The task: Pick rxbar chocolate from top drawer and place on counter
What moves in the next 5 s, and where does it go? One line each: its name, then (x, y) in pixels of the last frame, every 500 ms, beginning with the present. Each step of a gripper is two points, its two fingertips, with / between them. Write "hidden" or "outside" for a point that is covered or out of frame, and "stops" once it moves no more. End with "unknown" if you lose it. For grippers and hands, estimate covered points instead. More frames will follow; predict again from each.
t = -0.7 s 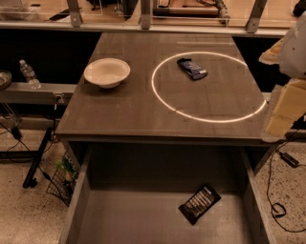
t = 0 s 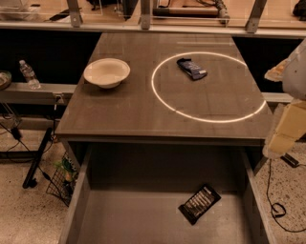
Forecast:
black chocolate RXBAR: (200, 204) (200, 204) (200, 204) (200, 204) (200, 204) (200, 204) (200, 204) (200, 204) (200, 204) (204, 197) (213, 191)
robot gripper with yellow fingers: (270, 155)/(266, 76) (259, 176)/(258, 99) (247, 197)/(250, 123) (236, 214)/(242, 141) (221, 222)/(232, 153) (205, 229)/(220, 166) (196, 228)/(214, 173) (190, 225)/(210, 178) (188, 223)/(207, 183) (194, 207)/(201, 196) (204, 196)/(208, 190)

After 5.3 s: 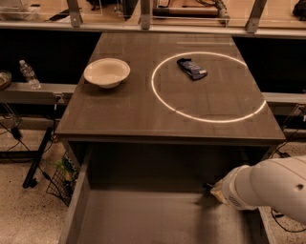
black chocolate RXBAR: (219, 190) (234, 185) (249, 164) (257, 136) (254, 106) (241, 94) (219, 101) (211, 106) stops
robot gripper with yellow fingers: (211, 192)/(214, 187) (228, 183)/(231, 178) (247, 158)/(250, 152) (258, 127)/(261, 121) (255, 97)/(258, 91) (241, 86)/(244, 80) (218, 94)/(221, 89) (203, 109)/(207, 102) (197, 115)/(202, 105) (222, 119)/(231, 91) (247, 124)/(261, 78)

